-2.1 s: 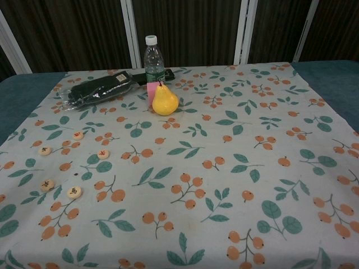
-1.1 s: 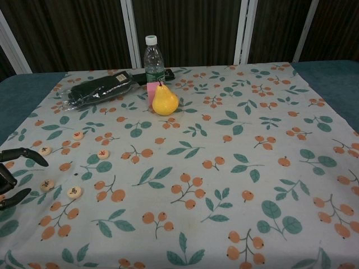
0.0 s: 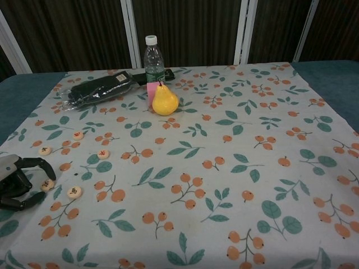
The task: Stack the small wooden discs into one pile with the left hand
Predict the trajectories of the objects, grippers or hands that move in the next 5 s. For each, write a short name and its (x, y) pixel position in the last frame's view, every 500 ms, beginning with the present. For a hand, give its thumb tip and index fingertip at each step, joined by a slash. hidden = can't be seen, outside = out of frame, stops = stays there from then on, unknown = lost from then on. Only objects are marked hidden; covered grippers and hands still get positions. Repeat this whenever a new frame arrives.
wooden disc with black character: (47, 185) (45, 186) (59, 183) (70, 186) (72, 188) stops
left robot hand: (45, 193)/(55, 179) (45, 193)/(53, 182) (58, 190)/(67, 178) (69, 194)/(77, 181) (70, 195)/(79, 183) (71, 195)/(80, 182) (63, 178)/(72, 164) (51, 152)/(59, 135) (48, 151)/(54, 137) (47, 156)/(53, 145) (48, 156)/(51, 148)

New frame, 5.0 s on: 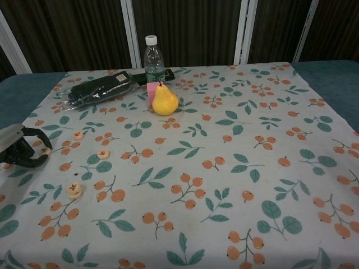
wooden disc with black character: (45, 151) (52, 142) (73, 156) (73, 175) (71, 182) (70, 183) stops
left robot hand: (48, 156)/(51, 148) (54, 147)/(59, 138) (73, 163)/(82, 152) (73, 182)/(82, 170) (71, 189)/(80, 177) (70, 190)/(79, 178) (68, 190)/(79, 177) (74, 148)/(83, 133) (93, 145)/(101, 131) (103, 156)/(110, 144) (101, 160)/(106, 149)

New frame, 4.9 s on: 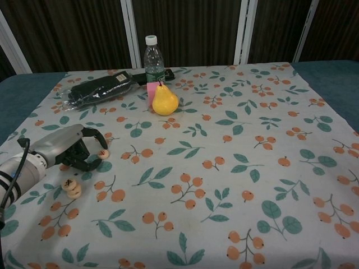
wooden disc with red character: (103, 154) (103, 155) (103, 146) (84, 159) (69, 176) (67, 179) stops
left robot hand: (101, 160)/(107, 149) (102, 160)/(106, 150) (102, 151)/(105, 141) (82, 165)/(89, 154) (67, 183)/(75, 171) (64, 185)/(72, 173) (63, 176)/(73, 162) (65, 141)/(74, 124) (75, 134)/(79, 115) (80, 140)/(83, 128) (79, 141)/(81, 131)

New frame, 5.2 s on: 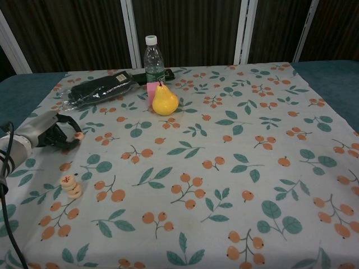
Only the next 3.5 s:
wooden disc with red character: (79, 136) (79, 134) (75, 129) (66, 141) (58, 171) (61, 172) (63, 175) (63, 177)
left robot hand: (79, 141)/(80, 132) (79, 139)/(81, 130) (75, 134)/(78, 125) (65, 148)/(72, 137) (54, 179)/(64, 166) (58, 179)/(67, 167) (60, 183)/(69, 170) (58, 180)/(71, 161)

